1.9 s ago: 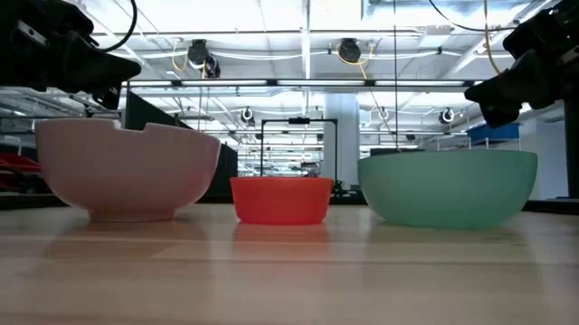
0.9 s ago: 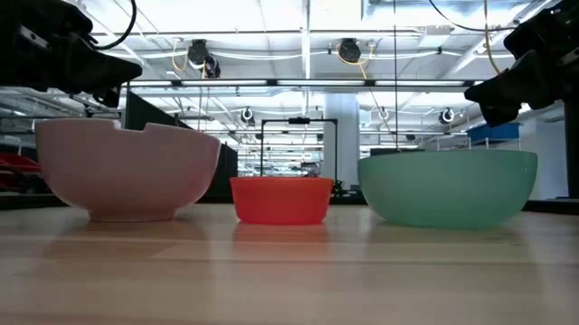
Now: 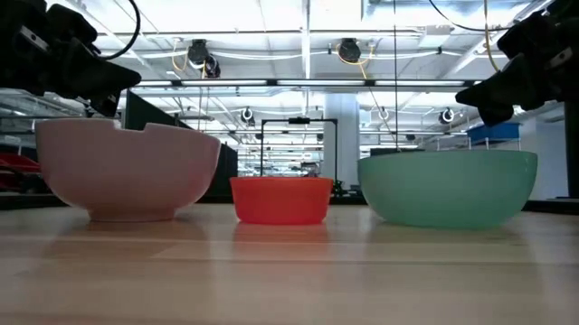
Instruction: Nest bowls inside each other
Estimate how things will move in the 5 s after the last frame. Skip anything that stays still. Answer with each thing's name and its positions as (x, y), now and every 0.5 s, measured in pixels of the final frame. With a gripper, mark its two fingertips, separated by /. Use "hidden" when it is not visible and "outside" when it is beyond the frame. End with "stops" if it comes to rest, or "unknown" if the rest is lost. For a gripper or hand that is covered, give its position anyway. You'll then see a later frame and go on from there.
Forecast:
robot's left gripper: (139, 77)/(139, 77) (142, 79)/(142, 79) (153, 53)/(153, 53) (201, 16)/(201, 16) outside outside (337, 16)/(337, 16) (337, 84)/(337, 84) (366, 79)/(366, 79) (381, 68)/(381, 68) (390, 112)/(391, 110)
robot's right gripper: (457, 99)/(457, 99) (457, 98)/(457, 98) (456, 64)/(456, 64) (446, 11)/(446, 11) (423, 8)/(423, 8) (426, 3)/(426, 3) (431, 12)/(431, 12) (435, 24)/(435, 24) stops

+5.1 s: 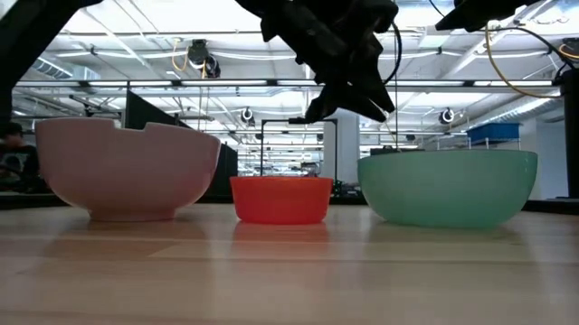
green bowl: (448, 188) (448, 188) (448, 188) (448, 188) (435, 163) (431, 130) (342, 47) (216, 69) (174, 27) (150, 43) (138, 97)
robot's left gripper: (386, 117)/(392, 111) (361, 156)/(382, 139) (361, 178)/(383, 163) (366, 187)/(382, 176) (374, 182)/(376, 181) (386, 168)/(386, 168) (320, 86)/(320, 86) (221, 76)/(221, 76) (183, 31)/(183, 31) (131, 71)/(131, 71) (148, 110)/(148, 110)
robot's right gripper: (437, 27)/(437, 27) (437, 27)/(437, 27) (438, 28)/(438, 28) (438, 28)/(438, 28) (438, 28)/(438, 28) (438, 29)/(438, 29) (441, 34)/(441, 34) (439, 41)/(439, 41) (428, 39)/(428, 39) (413, 33)/(413, 33) (398, 31)/(398, 31)

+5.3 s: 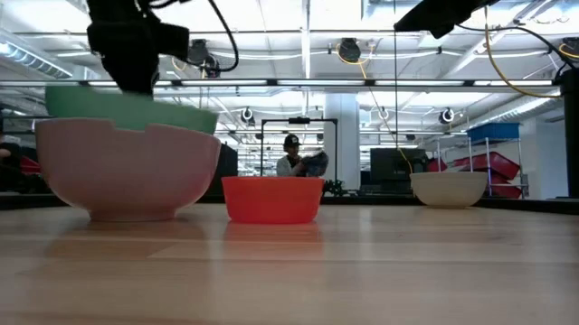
green bowl: (131, 129) (128, 153) (128, 158) (128, 158) (128, 158) (128, 158) (128, 157) (128, 152) stops
robot's left gripper: (156, 124)/(156, 124) (155, 138)/(155, 137) (155, 137)/(152, 134) (152, 131)/(148, 130) (162, 108)/(160, 106) (155, 115)/(155, 115) (157, 124)/(157, 124) (181, 115)/(181, 115) (195, 45)/(195, 45) (194, 42)/(194, 42) (198, 37)/(198, 37)
robot's right gripper: (395, 28)/(395, 28) (392, 27)/(392, 27) (388, 35)/(388, 35) (384, 45)/(384, 45) (380, 47)/(380, 47) (378, 45)/(378, 45) (378, 45)/(378, 45) (378, 49)/(378, 49) (398, 81)/(398, 81) (431, 101)/(431, 101) (436, 154)/(438, 154)

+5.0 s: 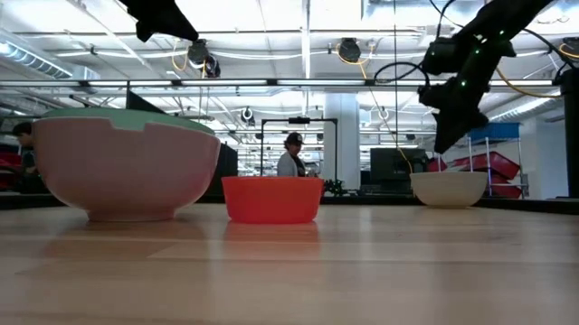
beige bowl: (449, 189) (449, 189) (442, 185) (433, 180) (377, 114) (314, 40) (271, 6) (224, 10) (165, 12) (141, 43) (159, 78)
robot's left gripper: (198, 37)/(198, 37) (198, 37)/(198, 37) (198, 37)/(198, 37) (198, 35)/(198, 35) (181, 42)/(181, 42) (162, 41)/(162, 41) (126, 48)/(126, 48) (110, 46)/(110, 46) (111, 47)/(111, 47) (92, 59)/(92, 59) (89, 52)/(89, 52)
robot's right gripper: (436, 154)/(438, 154) (429, 177)/(439, 179) (423, 193)/(431, 194) (422, 188)/(422, 188) (350, 108)/(350, 108) (299, 0)/(299, 0) outside outside outside outside (135, 50)/(135, 50)

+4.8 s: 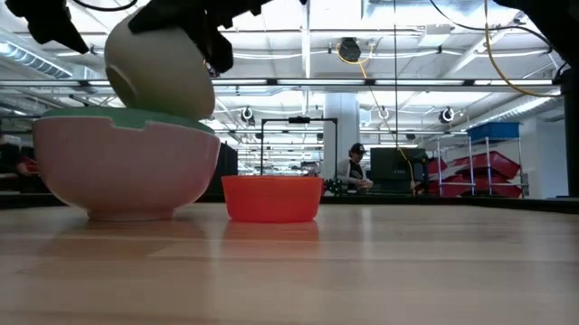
beige bowl: (159, 70) (159, 89) (150, 108) (139, 126) (132, 138) stops
robot's left gripper: (88, 53)/(88, 53) (94, 49)/(94, 49) (97, 46)/(97, 46) (95, 38)/(95, 38) (71, 16)/(70, 16) (69, 28)/(69, 28) (103, 20)/(103, 20) outside outside outside outside
robot's right gripper: (138, 28)/(138, 28) (132, 53)/(132, 53) (142, 65)/(146, 71) (143, 25)/(149, 38) outside outside outside (370, 30)/(370, 30) (392, 61)/(392, 61) (394, 86)/(394, 86) (399, 94)/(399, 94)

